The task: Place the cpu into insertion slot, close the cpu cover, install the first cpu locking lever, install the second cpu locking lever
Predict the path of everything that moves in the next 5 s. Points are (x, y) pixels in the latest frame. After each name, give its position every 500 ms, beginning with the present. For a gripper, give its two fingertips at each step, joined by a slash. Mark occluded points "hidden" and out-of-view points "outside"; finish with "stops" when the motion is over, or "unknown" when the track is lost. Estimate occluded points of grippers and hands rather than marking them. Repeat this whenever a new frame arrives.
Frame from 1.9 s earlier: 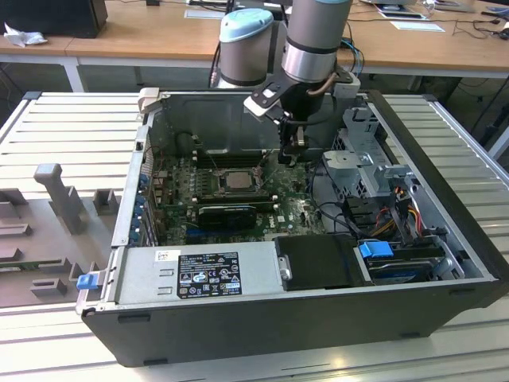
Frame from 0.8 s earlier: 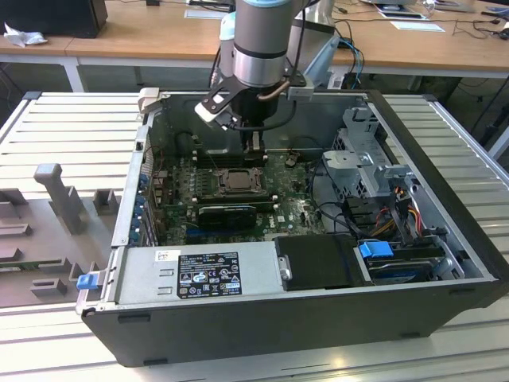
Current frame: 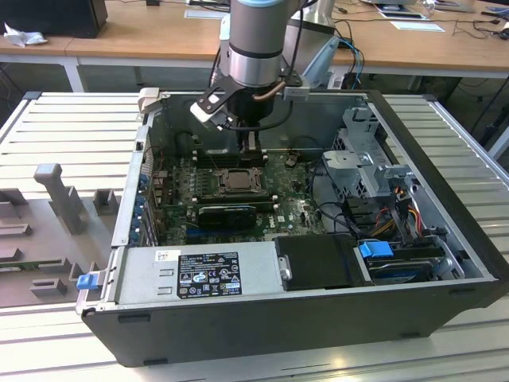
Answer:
gripper: (244, 167)/(244, 167) (242, 168)/(242, 168) (238, 171)/(238, 170) (237, 173)/(237, 172) (235, 173)/(235, 172) (232, 173)/(232, 173) (231, 172)/(231, 172) (231, 164)/(231, 164) (230, 152)/(230, 152) stops

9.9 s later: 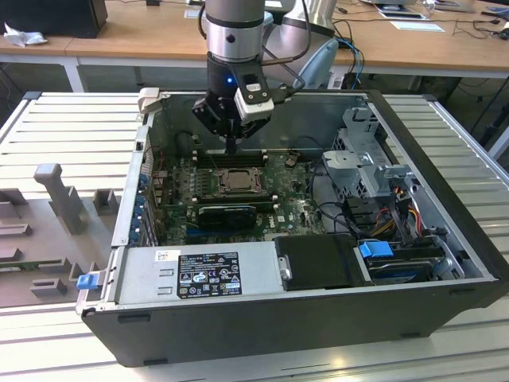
first cpu locking lever: (212, 160) (212, 160) (212, 160) (212, 160) (212, 160) (213, 159) (214, 159) (215, 158) (219, 159) (224, 159) (229, 160)
gripper: (231, 154)/(231, 154) (223, 154)/(223, 154) (216, 155)/(216, 155) (204, 156)/(204, 156) (195, 156)/(195, 156) (195, 153)/(195, 153) (196, 150)/(196, 150) (204, 149)/(203, 149) (222, 149)/(222, 149) stops

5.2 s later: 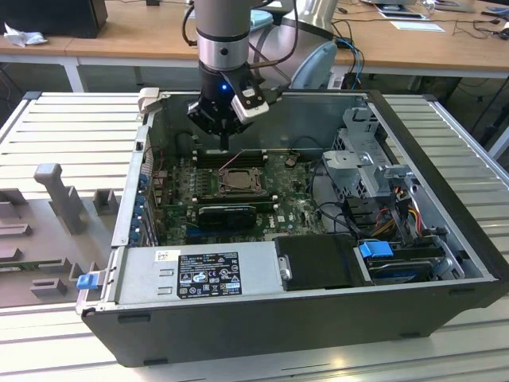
first cpu locking lever: (231, 160) (231, 161) (232, 162) (232, 163) (233, 164) (234, 166) stops
gripper: (225, 149)/(225, 149) (229, 151)/(229, 151) (237, 154)/(236, 154) (240, 156)/(240, 156) (242, 157)/(242, 157) (244, 160)/(244, 160) (245, 162)/(245, 162) (245, 164)/(245, 164) stops

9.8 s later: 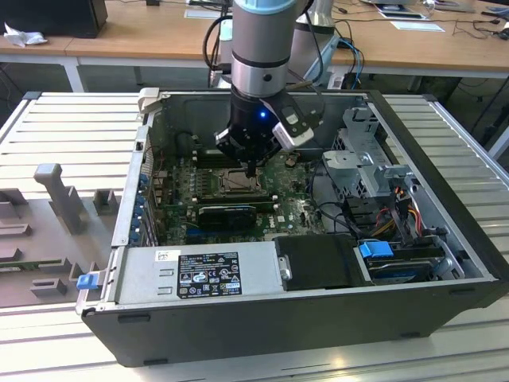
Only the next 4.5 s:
gripper: (251, 175)/(250, 175) (249, 177)/(248, 177) (243, 183)/(243, 183) (238, 186)/(237, 186) (234, 191)/(233, 191) (231, 193)/(231, 193) (228, 189)/(228, 189) (225, 191)/(225, 191) (225, 191)/(225, 191) (221, 191)/(221, 191)

